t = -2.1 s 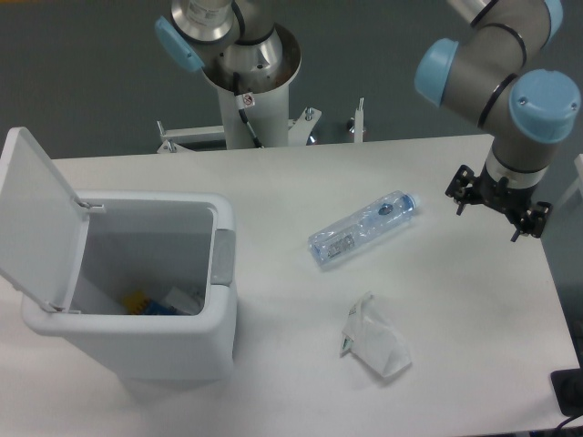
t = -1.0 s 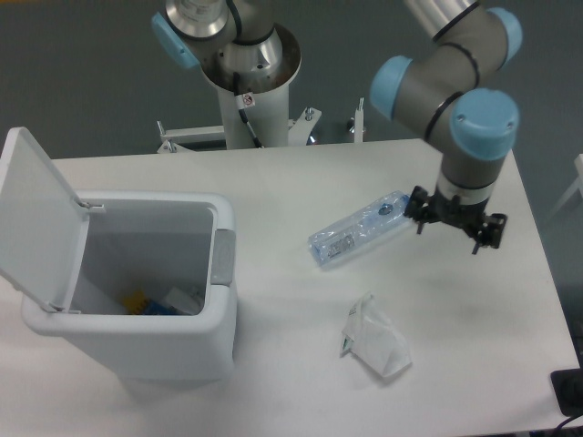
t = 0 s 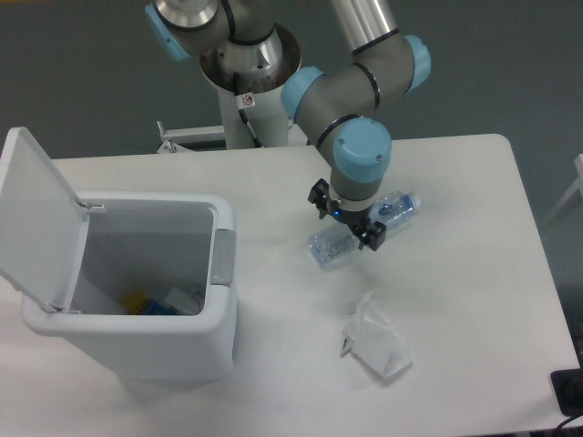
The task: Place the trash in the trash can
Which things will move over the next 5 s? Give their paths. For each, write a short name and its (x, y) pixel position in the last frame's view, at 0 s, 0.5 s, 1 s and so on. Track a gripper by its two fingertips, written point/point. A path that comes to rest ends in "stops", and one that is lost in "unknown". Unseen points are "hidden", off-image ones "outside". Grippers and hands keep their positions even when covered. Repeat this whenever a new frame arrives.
clear plastic bottle: (363, 229) (359, 224) (355, 219) (355, 216) (366, 231) (378, 245) (372, 261) (331, 266) (245, 228) (199, 247) (173, 289)
gripper: (361, 243)/(324, 215) (338, 244)/(305, 214) (340, 249)/(307, 220) (337, 248)/(320, 234) (354, 253)/(337, 240) (383, 258)/(362, 248) (395, 291)/(367, 284) (349, 297)/(314, 281) (268, 235)/(230, 204) (152, 255)/(119, 217) (172, 279)/(119, 215)

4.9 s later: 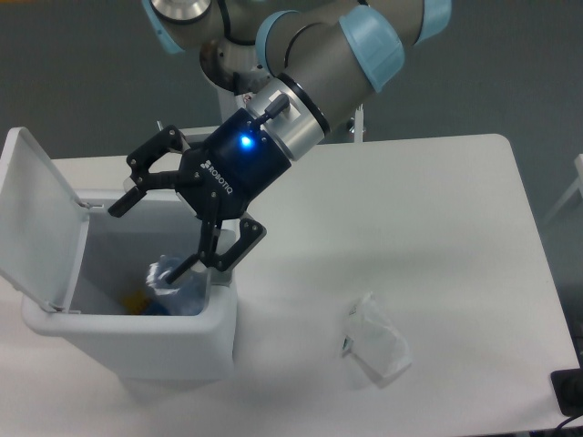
clear plastic bottle: (179, 285) (148, 304) (138, 307) stops
crumpled white plastic wrapper: (375, 339) (375, 339) (375, 339) (375, 339) (375, 339) (377, 341) (382, 346) (391, 350) (405, 348) (365, 327) (255, 285)
gripper: (165, 277)/(115, 216) (303, 293)/(240, 242) (425, 302)/(368, 284) (428, 298)/(376, 293) (415, 296)/(364, 295) (398, 331)/(356, 335) (373, 335)/(373, 335) (374, 336)/(374, 336) (393, 346)/(393, 346) (384, 316)/(384, 316) (262, 230)/(262, 230)

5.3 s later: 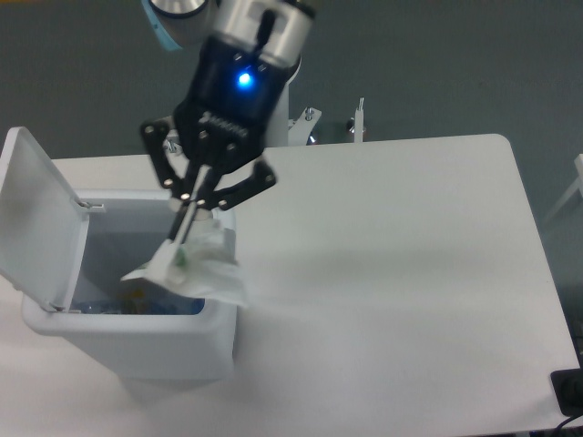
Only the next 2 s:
crumpled white plastic wrapper: (193, 262) (181, 289) (186, 301) stops
gripper: (163, 233)/(163, 233) (166, 264)/(119, 244) (246, 288)/(171, 262) (459, 312)/(392, 303) (516, 295)/(455, 293)

